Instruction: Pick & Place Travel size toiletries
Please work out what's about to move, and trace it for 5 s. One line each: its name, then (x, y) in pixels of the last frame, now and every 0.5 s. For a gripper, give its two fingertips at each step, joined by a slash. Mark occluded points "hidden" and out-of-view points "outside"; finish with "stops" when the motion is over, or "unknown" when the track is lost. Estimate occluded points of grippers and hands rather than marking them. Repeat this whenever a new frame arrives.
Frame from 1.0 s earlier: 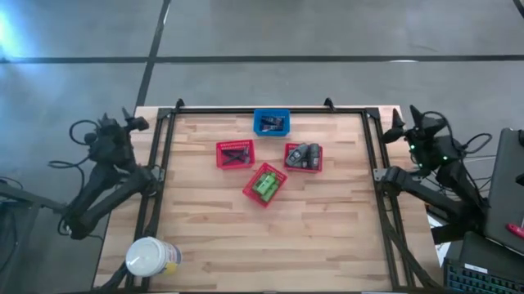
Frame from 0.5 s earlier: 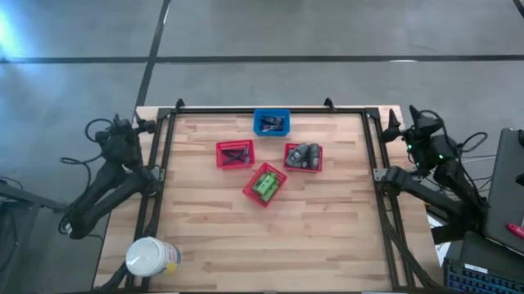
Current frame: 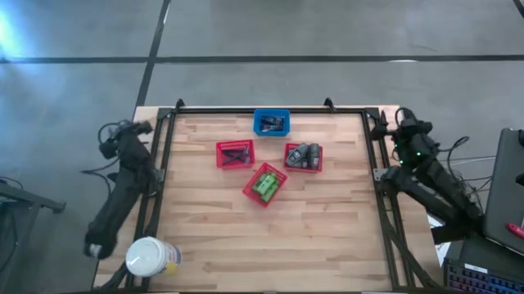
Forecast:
robot's left gripper: (111, 125)/(127, 119) (93, 141)/(106, 132) (96, 136)/(110, 128) (97, 136)/(110, 127) (143, 110)/(158, 111) (145, 115)/(159, 115) (142, 114)/(157, 113) stops
robot's right gripper: (382, 111)/(403, 109) (385, 112)/(402, 115) (381, 113)/(396, 115) (382, 113)/(395, 114) (382, 113)/(395, 114) (381, 113)/(396, 114) (379, 112)/(398, 114) (379, 112)/(398, 114) (380, 112)/(397, 114) (381, 112)/(395, 113) (414, 112)/(426, 118)

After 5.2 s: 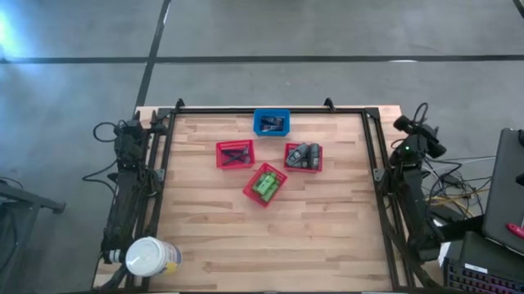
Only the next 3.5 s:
robot's right gripper: (425, 118)/(436, 126) (426, 119)/(438, 128) (405, 102)/(417, 107) (381, 107)/(393, 106) (381, 111)/(393, 111) stops

